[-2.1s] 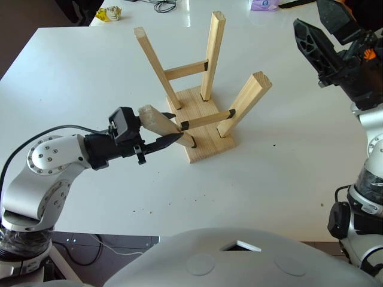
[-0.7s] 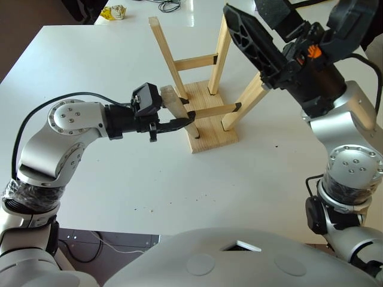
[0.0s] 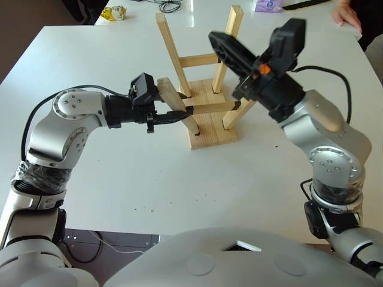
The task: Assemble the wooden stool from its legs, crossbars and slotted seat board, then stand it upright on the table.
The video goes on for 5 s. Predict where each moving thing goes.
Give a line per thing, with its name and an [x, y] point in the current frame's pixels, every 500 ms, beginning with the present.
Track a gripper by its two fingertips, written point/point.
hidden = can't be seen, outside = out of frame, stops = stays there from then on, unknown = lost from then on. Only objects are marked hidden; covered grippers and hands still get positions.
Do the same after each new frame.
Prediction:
wooden stool: [211, 88] [211, 87] [212, 87] [211, 86] [210, 86] [210, 87] [212, 87] [212, 87] [207, 97] [203, 102] [200, 101]
left gripper: [192, 112]/[187, 97] [197, 114]/[191, 97] [199, 112]/[193, 97] [197, 112]/[191, 96] [194, 112]/[189, 96] [192, 114]/[188, 97] [193, 113]/[188, 97] [193, 113]/[188, 96] [188, 124]/[181, 105] [176, 101]/[167, 85] [161, 58]/[151, 49]
right gripper: [209, 34]/[213, 32] [201, 67]/[203, 65] [207, 95]/[209, 93] [263, 68]/[266, 66] [292, 54]/[295, 52] [257, 69]/[260, 68] [253, 72]/[255, 70] [251, 73]/[253, 72] [243, 65]/[245, 63] [228, 54]/[231, 51] [212, 45]/[215, 41]

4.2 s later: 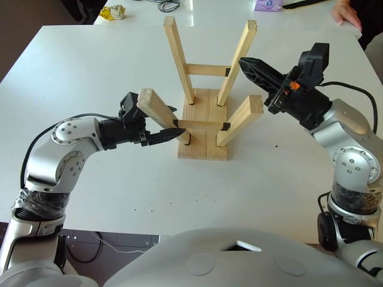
wooden stool: [205, 103] [202, 102] [200, 101] [197, 100] [197, 100] [197, 100] [197, 100] [197, 100] [194, 100] [176, 97] [174, 99]
left gripper: [186, 130]/[177, 109] [171, 87]/[161, 73] [156, 43]/[146, 37] [145, 9]/[133, 8] outside outside outside [178, 137]/[177, 135] [183, 138]/[182, 136] [170, 132]/[169, 130] [176, 142]/[174, 140]
right gripper: [239, 61]/[241, 58] [223, 51]/[226, 48] [207, 41]/[210, 38] [199, 32]/[202, 28] [219, 24]/[222, 21] [240, 16]/[243, 13] [255, 19]/[258, 16] [247, 61]/[248, 59] [226, 76]/[227, 74] [227, 97]/[227, 95] [227, 50]/[228, 47]

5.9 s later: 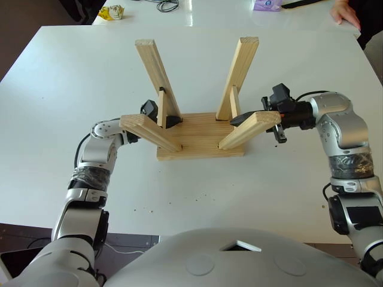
wooden stool: [200, 112] [203, 112] [204, 112] [202, 111] [202, 108] [209, 109] [213, 110] [212, 111] [211, 110] [209, 114] [209, 114]
left gripper: [183, 120]/[181, 118] [153, 115]/[151, 113] [145, 138]/[144, 136] [156, 155]/[154, 154] [158, 153]/[157, 151] [160, 158]/[160, 156] [160, 165]/[160, 163] [156, 139]/[154, 136] [154, 139]/[151, 132] [151, 153]/[145, 138] [162, 159]/[157, 142]
right gripper: [230, 124]/[230, 121] [252, 104]/[253, 102] [253, 126]/[254, 124] [245, 149]/[245, 146] [244, 148]/[245, 146] [255, 156]/[255, 154] [271, 154]/[271, 152] [270, 140]/[271, 138] [267, 143]/[269, 134] [262, 157]/[266, 138] [253, 157]/[257, 138]

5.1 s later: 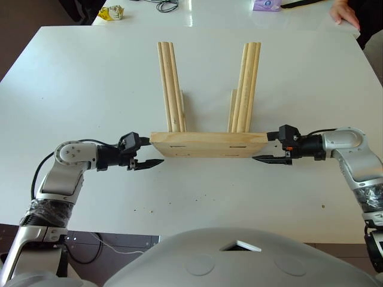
wooden stool: [209, 114] [209, 114] [209, 114] [214, 121] [215, 117] [205, 79] [199, 65] [205, 74] [200, 76] [191, 75] [185, 74]
left gripper: [165, 160]/[159, 142] [171, 160]/[166, 143] [175, 158]/[169, 146] [174, 168]/[169, 157] [163, 158]/[160, 152] [140, 96]/[141, 103] [133, 61]/[137, 76] [145, 64]/[148, 78] [124, 64]/[127, 80] [73, 56]/[76, 77] [35, 33]/[29, 56]
right gripper: [251, 157]/[255, 138] [245, 157]/[249, 139] [244, 157]/[248, 143] [255, 165]/[260, 153] [268, 159]/[273, 151] [267, 114]/[269, 120] [262, 67]/[260, 82] [269, 47]/[262, 63] [277, 47]/[272, 66] [294, 36]/[293, 59] [301, 17]/[310, 39]

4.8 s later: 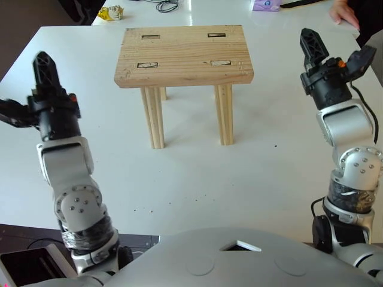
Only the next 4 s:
left gripper: [42, 51]/[45, 75] [56, 10]/[28, 25] outside outside outside outside outside outside outside
right gripper: [304, 29]/[306, 55] [291, 4]/[320, 10] outside outside outside outside outside outside outside

